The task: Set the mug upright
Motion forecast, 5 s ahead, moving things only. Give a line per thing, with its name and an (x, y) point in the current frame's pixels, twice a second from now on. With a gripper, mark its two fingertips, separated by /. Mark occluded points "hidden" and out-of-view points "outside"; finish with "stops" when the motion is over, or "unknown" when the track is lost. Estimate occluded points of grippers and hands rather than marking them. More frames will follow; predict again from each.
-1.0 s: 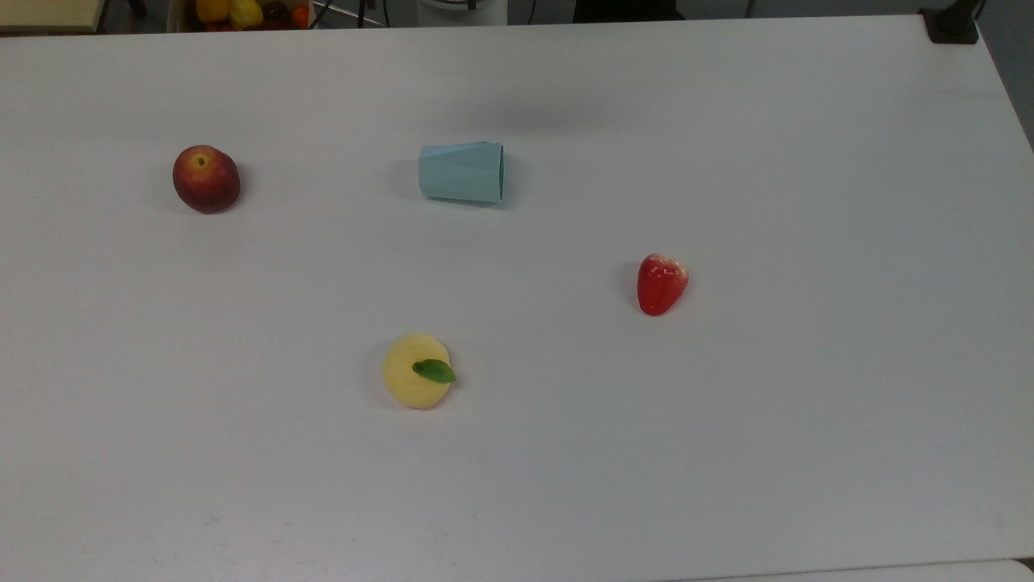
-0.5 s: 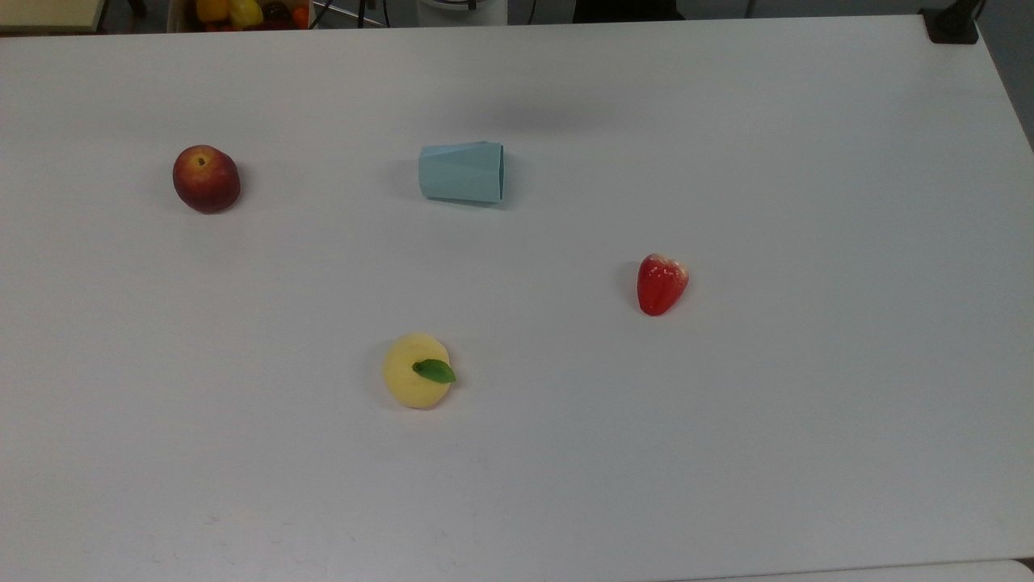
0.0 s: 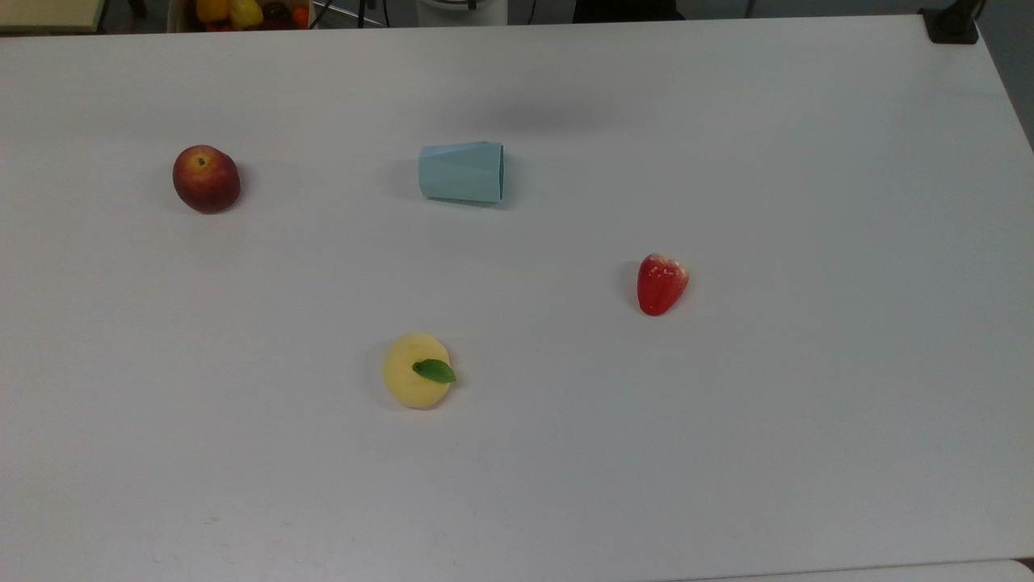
gripper: (377, 5)/(468, 5) (376, 5)/(467, 6) (376, 9)/(467, 10) (395, 31)/(480, 30) (442, 63)/(521, 58) (466, 88)/(540, 95) (466, 115)/(533, 133) (449, 143)/(511, 168) (440, 151)/(493, 173) (439, 156)/(454, 163) (445, 156)/(452, 158)

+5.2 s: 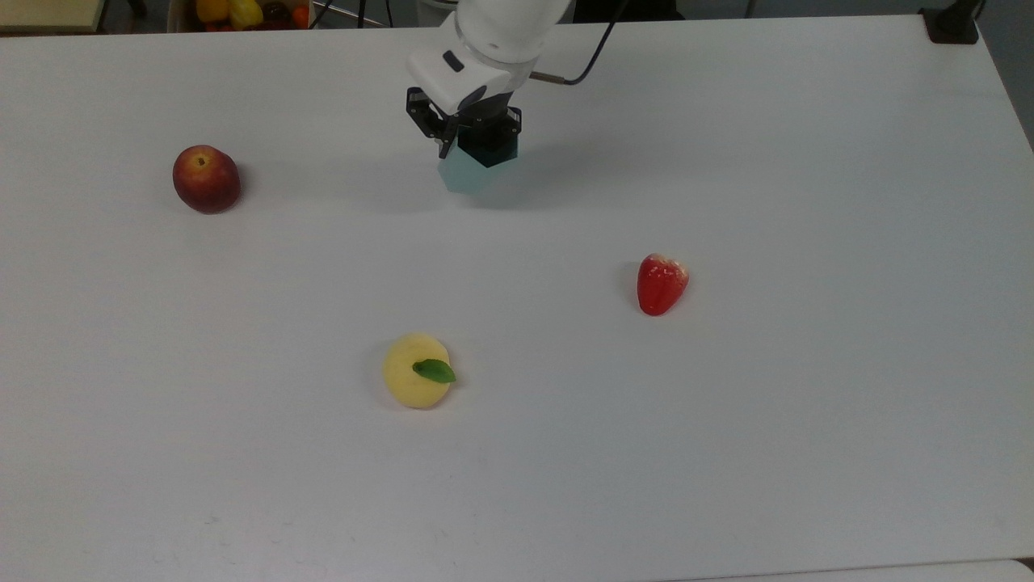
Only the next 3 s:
light blue hexagonal mug: (478, 152) (476, 171) (463, 211) (459, 245) stops
gripper: (444, 154)/(451, 155) (434, 174)/(441, 172) (435, 231)/(442, 229) (427, 258)/(434, 256) (421, 268)/(440, 262) (384, 234)/(459, 214) (370, 68)/(460, 68)

